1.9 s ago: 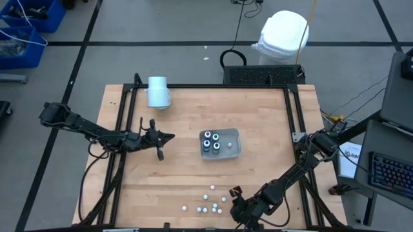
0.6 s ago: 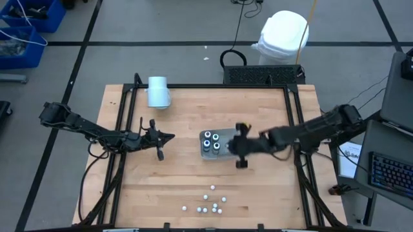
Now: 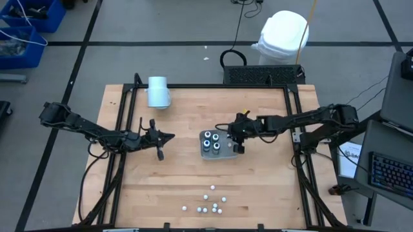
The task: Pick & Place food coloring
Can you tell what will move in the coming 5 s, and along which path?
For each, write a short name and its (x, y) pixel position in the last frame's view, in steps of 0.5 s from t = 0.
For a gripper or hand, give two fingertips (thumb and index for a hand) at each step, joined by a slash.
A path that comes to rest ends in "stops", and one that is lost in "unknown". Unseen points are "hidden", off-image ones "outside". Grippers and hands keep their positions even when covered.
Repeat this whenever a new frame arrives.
robot's left gripper: (176, 135)/(176, 135) (176, 134)/(176, 134) (176, 134)/(176, 134) (176, 134)/(176, 134) (176, 136)/(176, 136) (177, 141)/(177, 141) (187, 163)/(187, 164) (186, 196)/(184, 203) (188, 202)/(184, 214) (187, 204)/(184, 213) (187, 205)/(186, 210)
robot's right gripper: (227, 136)/(227, 134) (224, 139)/(224, 137) (224, 140)/(224, 137) (224, 140)/(224, 136) (242, 129)/(242, 129) (251, 135)/(251, 135) stops

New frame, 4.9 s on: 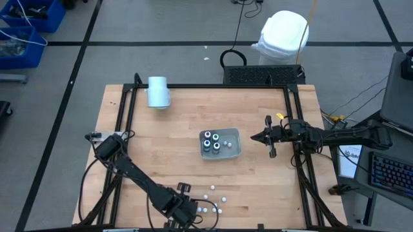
white trash bin: (281, 40) (281, 40) (281, 40) (281, 40) (281, 40) (281, 40) (281, 40) (281, 40) (275, 36) (310, 22) (351, 4)
human hand: outside outside outside outside outside outside outside (300, 26)/(306, 39) (291, 15)/(299, 28) outside outside
robot's left gripper: (187, 205)/(186, 211) (186, 207)/(185, 209) (218, 185)/(217, 188) (234, 141)/(234, 144) (231, 147)/(230, 150) (229, 149)/(228, 151) (229, 148)/(228, 152) (235, 147)/(233, 155) (203, 140)/(203, 144) (179, 149)/(179, 150) (170, 143)/(170, 143)

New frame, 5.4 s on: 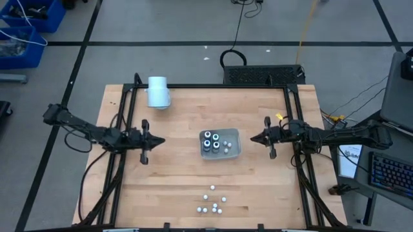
small white-capped food coloring bottle: (224, 200) (224, 200) (224, 200) (224, 200) (224, 200) (224, 200) (224, 197) (225, 194) (226, 191) (225, 153) (227, 141)
robot's left gripper: (166, 140)/(166, 140) (168, 143)/(168, 144) (171, 144)/(171, 145) stops
robot's right gripper: (251, 139)/(251, 139) (244, 156)/(244, 156) (229, 190)/(229, 189) (225, 205)/(221, 198) (225, 204)/(221, 198) (224, 205)/(221, 199) (223, 205)/(220, 199) (223, 204)/(220, 199) (223, 201)/(222, 199) (226, 146)/(226, 143) (225, 140)/(225, 138)

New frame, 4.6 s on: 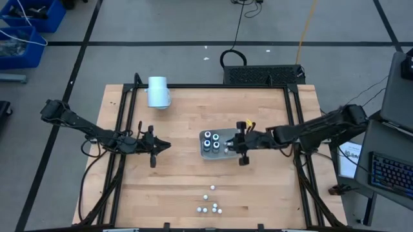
small white-capped food coloring bottle: (225, 144) (227, 140) (227, 137) (227, 139) (227, 139) (228, 139) (232, 137) (236, 139) (236, 142) stops
robot's right gripper: (226, 144)/(226, 142) (225, 139)/(225, 137) (225, 137)/(225, 135) (226, 138)/(226, 135) (227, 138)/(227, 136) (227, 139)/(227, 135) (229, 138)/(229, 134) (234, 136)/(234, 132) (236, 138)/(236, 136) (237, 143)/(237, 143) (237, 144)/(237, 144)

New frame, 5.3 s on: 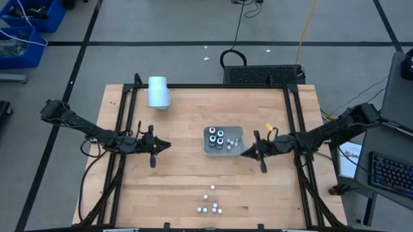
robot's left gripper: (172, 144)/(172, 146) (172, 142)/(172, 143) (172, 141)/(172, 143) (172, 140)/(172, 141) (172, 143)/(172, 145) (173, 149)/(173, 151) (189, 163)/(189, 164) (208, 177)/(208, 185) (214, 182)/(214, 194) stops
robot's right gripper: (240, 154)/(240, 154) (248, 161)/(248, 161) (248, 159)/(248, 159) (248, 159)/(248, 159) (247, 155)/(247, 155) (245, 155)/(245, 155) (245, 155)/(245, 155) (246, 159)/(246, 159) stops

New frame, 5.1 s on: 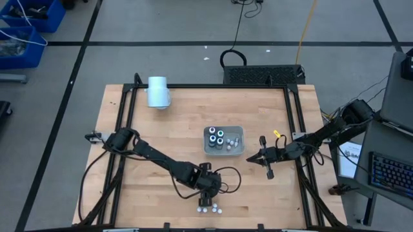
robot's left gripper: (215, 182)/(215, 192) (215, 185)/(215, 188) (238, 152)/(238, 155) (241, 138)/(241, 140) (238, 139)/(238, 142) (238, 139)/(239, 141) (239, 136)/(240, 143) (203, 136)/(203, 147) (178, 160)/(178, 161) (184, 159)/(184, 159) (185, 159)/(185, 159)
robot's right gripper: (246, 160)/(246, 160) (246, 160)/(246, 160) (246, 160)/(246, 160) (247, 161)/(247, 161) (247, 161)/(247, 161) (247, 161)/(247, 161) (247, 161)/(247, 161) (246, 161)/(246, 161) (246, 161)/(246, 161) (243, 169)/(243, 169) (229, 202)/(229, 202)

